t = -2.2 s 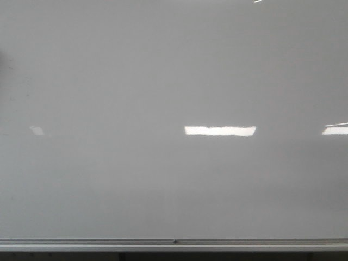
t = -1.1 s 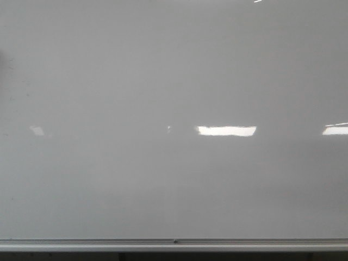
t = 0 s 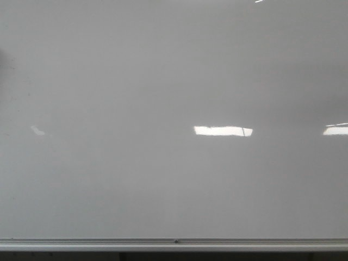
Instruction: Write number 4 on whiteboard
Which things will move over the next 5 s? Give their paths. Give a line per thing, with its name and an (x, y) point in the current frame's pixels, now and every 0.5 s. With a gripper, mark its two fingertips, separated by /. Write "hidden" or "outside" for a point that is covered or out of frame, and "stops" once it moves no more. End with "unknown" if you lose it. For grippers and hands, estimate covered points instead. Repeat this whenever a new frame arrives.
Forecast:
taped whiteboard marker: hidden hidden hidden hidden hidden hidden hidden hidden (120, 103) (132, 86) (132, 86)
robot's left gripper: outside outside outside outside outside outside outside (33, 90)/(37, 94) (98, 129)/(96, 135) (108, 116)/(103, 122) (108, 116)/(103, 122)
robot's right gripper: outside outside outside outside outside outside outside outside outside outside (226, 28)/(240, 32)

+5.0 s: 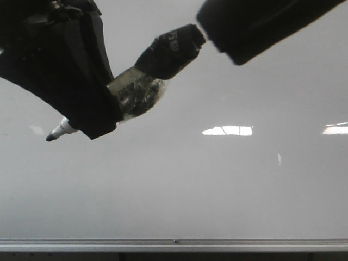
taped whiteboard marker: (132, 86) (133, 86) (145, 83) (213, 69) (336, 20) (327, 3) (306, 8) (303, 25) (313, 47) (327, 29) (312, 13)
robot's left gripper: (108, 116)/(103, 122) (111, 115)/(106, 121) (113, 113)/(109, 119) (137, 84)/(125, 113) (133, 93)/(130, 101) (131, 97)/(131, 97) (131, 97)/(131, 97) (133, 95)/(133, 95) stops
robot's right gripper: (226, 28)/(240, 32) (155, 78)/(181, 72) (160, 74)/(170, 72) (247, 71)/(253, 69) outside outside outside (289, 39)/(299, 41) (306, 51)/(316, 52) outside (325, 10)/(335, 12)

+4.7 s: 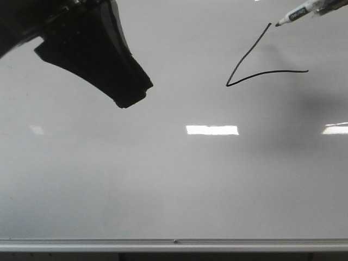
taped whiteboard marker: (313, 7) (310, 18) (311, 35) (296, 44) (223, 21) (207, 22) (183, 15) hidden hidden hidden hidden
robot's left gripper: (134, 94)/(134, 94) (134, 93)/(134, 94) (134, 93)/(134, 94) (147, 75)/(145, 89) (166, 48)/(174, 69) (174, 56)/(175, 60) (151, 51)/(153, 54) outside outside outside outside
robot's right gripper: outside (324, 11)/(335, 13) (327, 85)/(338, 87) (314, 20)/(322, 23) (245, 6)/(250, 10) (236, 3)/(241, 7) outside outside outside stops

